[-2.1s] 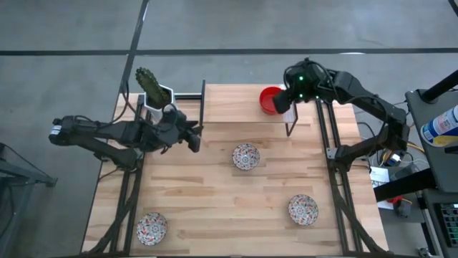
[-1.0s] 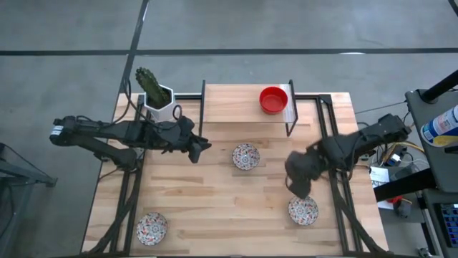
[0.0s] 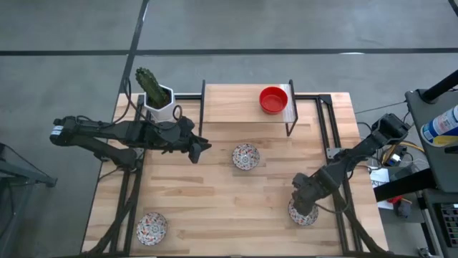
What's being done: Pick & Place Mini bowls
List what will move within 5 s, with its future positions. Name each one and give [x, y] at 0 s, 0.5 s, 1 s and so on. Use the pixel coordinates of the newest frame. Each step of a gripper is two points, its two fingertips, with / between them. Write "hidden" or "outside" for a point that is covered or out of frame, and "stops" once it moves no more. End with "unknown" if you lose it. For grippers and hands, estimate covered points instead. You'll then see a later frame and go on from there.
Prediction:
patterned mini bowl: [303, 210] [291, 204] [279, 198] [267, 184] [255, 160] [244, 136] [228, 119] [221, 114] [218, 113] [217, 110] [214, 97]
robot's left gripper: [208, 140]/[211, 144] [208, 140]/[211, 144] [207, 141]/[210, 145] [205, 144]/[208, 148] [203, 149]/[207, 153] [205, 145]/[208, 147] [205, 124]/[209, 125] [201, 106]/[206, 108] [202, 103]/[206, 106] [204, 102]/[204, 102] [200, 91]/[200, 91]
robot's right gripper: [305, 204]/[310, 197] [306, 203]/[306, 202] [295, 199]/[295, 199] [272, 179]/[272, 179] [260, 156]/[260, 156] [254, 133]/[255, 133] [242, 113]/[242, 112] [234, 105]/[234, 105] [232, 106]/[233, 106] [230, 105]/[231, 105] [230, 99]/[239, 91]

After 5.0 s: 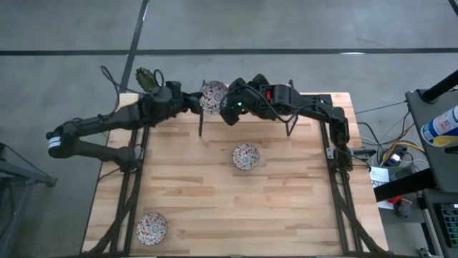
patterned mini bowl: [214, 97] [223, 99] [224, 99] stops
patterned mini bowl: [245, 157] [245, 157] [245, 157] [245, 157] [245, 157] [245, 157] [245, 157] [244, 159] [241, 161] [236, 126] [235, 99]
robot's left gripper: [200, 91]/[200, 91] [211, 95]/[211, 95] [215, 92]/[215, 92] [213, 93]/[217, 93] [206, 91]/[210, 93] [198, 89]/[202, 92] [198, 89]/[202, 92] [198, 89]/[202, 92] [198, 91]/[202, 93] [203, 92]/[207, 96] [210, 85]/[213, 88]
robot's right gripper: [230, 99]/[239, 91] [244, 89]/[255, 78] [247, 94]/[257, 83] [248, 104]/[256, 93] [247, 143]/[256, 135] [257, 166]/[266, 159] [254, 161]/[263, 157] [255, 159]/[262, 157] [251, 157]/[251, 157] [244, 130]/[244, 130] [251, 89]/[251, 89]

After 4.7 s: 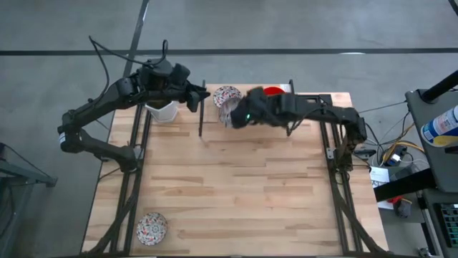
patterned mini bowl: [233, 113] [236, 90] [236, 91] [233, 89] [229, 86] [224, 85] [225, 90] [226, 94] stops
robot's left gripper: [205, 89]/[209, 92] [211, 83]/[215, 86] [220, 86]/[224, 90] [221, 86]/[222, 86] [217, 81]/[217, 81] [208, 76]/[208, 76] [216, 89]/[216, 89] [215, 91]/[215, 91] [212, 94]/[215, 94] [201, 99]/[204, 100] [182, 118]/[185, 121]
robot's right gripper: [247, 110]/[248, 110] [251, 87]/[251, 87] [250, 87]/[251, 87] [249, 87]/[249, 87] [243, 86]/[247, 84] [242, 85]/[256, 76] [247, 88]/[262, 77] [247, 89]/[262, 77] [247, 89]/[262, 77] [247, 93]/[260, 80] [246, 97]/[258, 84]

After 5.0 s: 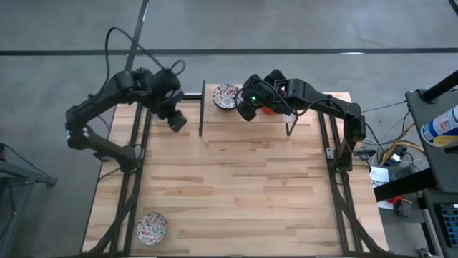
patterned mini bowl: [152, 229] [152, 229] [152, 229] [152, 229] [152, 229] [153, 228] [154, 227] [176, 206] [193, 178] [208, 138] [221, 100]
robot's left gripper: [182, 118]/[185, 121] [167, 162]/[168, 166] [154, 199]/[154, 204] [152, 218]/[152, 224] [151, 215]/[151, 220] [151, 214]/[151, 219] [152, 216]/[152, 216] [168, 198]/[168, 198] [183, 177]/[183, 177] [197, 139]/[197, 139] [209, 96]/[209, 96]
robot's right gripper: [246, 97]/[258, 84] [243, 103]/[255, 89] [241, 107]/[253, 94] [241, 108]/[252, 94] [241, 108]/[252, 94] [241, 108]/[253, 95] [241, 108]/[253, 95] [242, 109]/[252, 94] [245, 109]/[255, 94] [245, 99]/[256, 85] [248, 97]/[259, 83]

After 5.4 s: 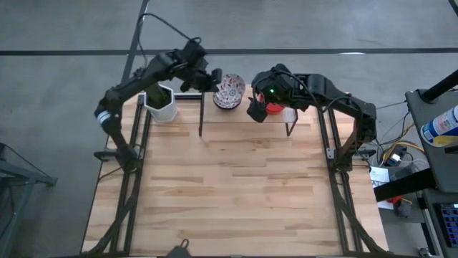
robot's left gripper: [217, 89]/[217, 89] [214, 93]/[214, 93] [214, 94]/[215, 94] [210, 91]/[215, 90] [212, 95]/[214, 95] [213, 106]/[213, 106] [192, 124]/[192, 124] [183, 133]/[183, 133] [180, 133]/[180, 133] [181, 137]/[181, 137] [181, 138]/[181, 138]
robot's right gripper: [249, 98]/[259, 83] [253, 95]/[263, 80] [253, 96]/[262, 80] [257, 101]/[265, 85] [260, 115]/[268, 106] [248, 122]/[248, 122] [269, 121]/[269, 121] [277, 133]/[277, 133] [284, 139]/[284, 139] [291, 140]/[291, 140] [288, 139]/[288, 139]

